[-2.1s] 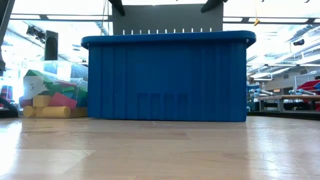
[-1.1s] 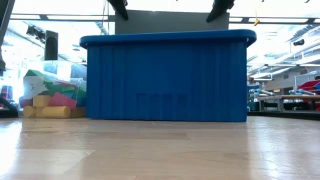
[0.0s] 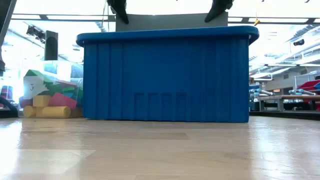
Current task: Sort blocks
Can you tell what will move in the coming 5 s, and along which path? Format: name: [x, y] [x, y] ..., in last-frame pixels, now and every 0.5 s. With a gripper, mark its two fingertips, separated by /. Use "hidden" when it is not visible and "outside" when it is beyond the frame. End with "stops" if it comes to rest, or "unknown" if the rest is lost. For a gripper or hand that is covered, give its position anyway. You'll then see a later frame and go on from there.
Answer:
grey divider panel: [171, 43] [172, 50] hidden hidden hidden hidden hidden hidden hidden hidden hidden
large blue bin: [167, 75] [167, 74] [169, 73] [160, 73] [150, 73] [158, 72] [161, 71] stops
yellow cylinder block: [57, 112] [57, 112] [57, 112] [53, 112] [50, 112] stops
robot's left gripper: [126, 25]/[126, 25] [125, 32]/[125, 32] [124, 44]/[124, 44] [122, 39]/[122, 39] [122, 36]/[122, 36] [116, 53]/[116, 53] [117, 61]/[117, 61] [119, 59]/[119, 58] [151, 30]/[151, 28] [165, 51]/[166, 51] [167, 21]/[167, 21]
robot's right gripper: [207, 22]/[207, 22] [208, 29]/[208, 29] [207, 38]/[207, 38] [202, 38]/[202, 38] [197, 44]/[197, 44] [199, 45]/[199, 45] [202, 56]/[202, 56] [202, 54]/[202, 55] [188, 33]/[189, 36] [181, 54]/[181, 54] [185, 29]/[185, 30]

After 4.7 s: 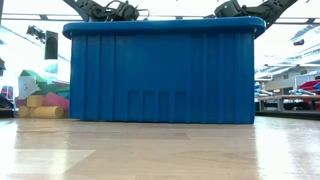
large blue bin: [163, 71] [162, 71] [162, 71] [162, 71] [162, 71] [162, 71] [160, 70] [151, 67] [147, 66] [147, 66] [159, 70]
robot's left gripper: [165, 57]/[165, 57] [161, 12]/[161, 12] [120, 50]/[120, 50] [119, 48]/[120, 48] [109, 58]/[117, 56] [113, 68]/[121, 65] [117, 67]/[123, 65] [126, 61]/[131, 59] [126, 66]/[131, 65] stops
robot's right gripper: [184, 60]/[184, 61] [190, 19]/[190, 20] [207, 51]/[207, 51] [220, 45]/[221, 45] [221, 54]/[228, 57] [217, 64]/[225, 67] [212, 63]/[216, 64] [209, 53]/[209, 53] [226, 47]/[234, 52] [224, 65]/[237, 72] [222, 64]/[228, 68]

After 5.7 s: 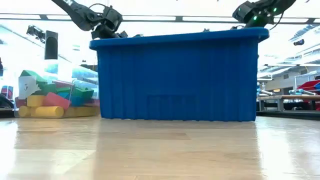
large blue bin: [178, 76] [184, 78] [187, 79] stops
red rectangular block: [57, 102] [57, 102] [57, 102] [57, 102] [57, 102] [57, 102] [57, 102] [57, 102] [57, 102] [55, 101] [50, 101]
robot's left gripper: [134, 61]/[139, 59] [131, 67]/[138, 64] [126, 52]/[134, 51] [107, 44]/[113, 42] [99, 49]/[106, 46] [97, 37]/[101, 32] [76, 38]/[83, 33] [72, 50]/[80, 46] [64, 63]/[73, 61] [68, 77]/[74, 76] [65, 72]/[68, 71]
robot's right gripper: [223, 62]/[228, 64] [213, 72]/[219, 76] [217, 55]/[225, 59] [216, 28]/[220, 35] [208, 22]/[210, 30] [205, 13]/[206, 23] [202, 10]/[200, 23] outside/[204, 5] outside/[207, 0] outside outside/[209, 1]

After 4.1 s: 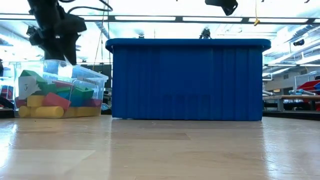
large blue bin: [187, 79] [187, 79] [189, 79] [192, 79] [194, 78] [194, 78] [194, 78] [204, 79] [195, 80] [188, 80] [188, 80]
clear plastic block box: [59, 89] [60, 89] [56, 86] [45, 82] [35, 78] [42, 76] [50, 73] [62, 69] [63, 66] [78, 61] [111, 58]
yellow cylinder block: [50, 112] [46, 112] [45, 111] hidden hidden hidden hidden hidden hidden [10, 118] [51, 118]
red rectangular block: [57, 102] [55, 101] [46, 101] [26, 102] [6, 102] [5, 103] [4, 103] [13, 102] [9, 102] [31, 102] [73, 102]
green rectangular block: [81, 93] [83, 92] [80, 90] [70, 88] [60, 85] [64, 82] [69, 80] [78, 75] [73, 71] [90, 68] [126, 64]
red arch block: [94, 102] [96, 101] [96, 100] [91, 100] [86, 100] [96, 99] [106, 98] [121, 93] [121, 90] [138, 85] [173, 78]
yellow rectangular block: [93, 111] [96, 110] [96, 110] [90, 111] [85, 113] [94, 114] [103, 116] [118, 113] [118, 112] [137, 106] [175, 100]
robot's left gripper: [65, 67]/[75, 65] [70, 76]/[74, 75] [63, 72]/[66, 71] [52, 55]/[56, 53] [10, 53]/[13, 50] outside [3, 46]/outside outside outside [15, 36]/[8, 32] [59, 34]/[54, 30]
robot's right gripper: outside/[207, 1] outside outside/[210, 1] outside/[211, 4] outside/[213, 8] [199, 43]/[195, 44] [183, 36]/[182, 37] [179, 38]/[177, 37] [160, 47]/[162, 42] [167, 8]/[169, 8] [211, 3]/[198, 7]

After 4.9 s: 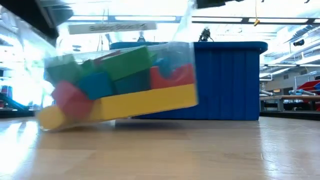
clear plastic block box: [110, 57] [116, 62] [123, 68] [136, 58] [157, 56] [179, 57] [186, 61] [178, 66] [174, 69] [174, 69] [183, 69]
yellow cylinder block: [51, 118] [52, 117] [53, 117] [60, 94] [66, 100] [72, 114] [89, 121] [103, 119] [109, 118] [109, 118] [118, 118]
red rectangular block: [73, 102] [75, 102] [78, 102] [88, 84] [108, 90] [130, 103] [144, 110] [144, 110] [143, 110] [143, 110] [152, 110]
green rectangular block: [125, 63] [129, 68] [133, 73] [153, 60] hidden hidden hidden hidden hidden hidden hidden
red arch block: [173, 76] [177, 85] [182, 93] [198, 78] hidden hidden hidden hidden hidden hidden hidden
yellow rectangular block: [174, 98] [176, 107] [178, 116] [196, 102] [230, 108] [268, 121] [272, 126] [246, 123] [232, 122] [232, 122] [241, 122]
robot's left gripper: [54, 38]/[49, 34] [71, 33]/[65, 27] [93, 32]/[86, 22] [117, 1]/outside outside outside [150, 30]/[152, 21] [152, 30]/[154, 23] [156, 17]/[158, 14] [106, 8]/outside [98, 67]/[96, 56]
robot's right gripper: [203, 0]/[193, 5] outside outside/[200, 2] [218, 7]/[206, 20] outside outside [219, 24]/[210, 39] [219, 6]/[210, 23] outside/[234, 7] [290, 6]/[273, 25] [257, 53]/[253, 66]

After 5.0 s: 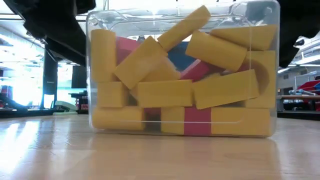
clear plastic block box: [183, 69] [193, 65] [202, 61] [208, 56] [210, 52] [212, 49] [220, 51] [216, 53] [209, 53] [206, 45] [183, 15]
yellow cylinder block: [118, 118] [126, 115] [133, 111] [149, 99] [169, 87] [179, 89] [165, 109] [137, 128] [129, 142] [143, 157] [158, 160]
red rectangular block: [152, 110] [159, 109] [166, 107] [162, 109] [151, 111] [146, 113] [141, 113] stops
yellow rectangular block: [241, 122] [247, 121] [254, 120] [268, 105] [282, 87] [281, 96] [291, 105] [306, 110] [307, 111] [287, 109] [237, 105]
robot's left gripper: [98, 67]/[96, 56] [110, 36]/[108, 11] [111, 47]/[115, 27] [118, 35]/[123, 10] [132, 12]/outside [145, 1]/outside outside outside outside outside outside
robot's right gripper: [257, 53]/[253, 66] [264, 42]/[264, 55] [275, 42]/[276, 53] [291, 22]/[291, 39] [305, 9]/[306, 29] outside outside outside [319, 1]/[316, 19] outside/[317, 18] outside

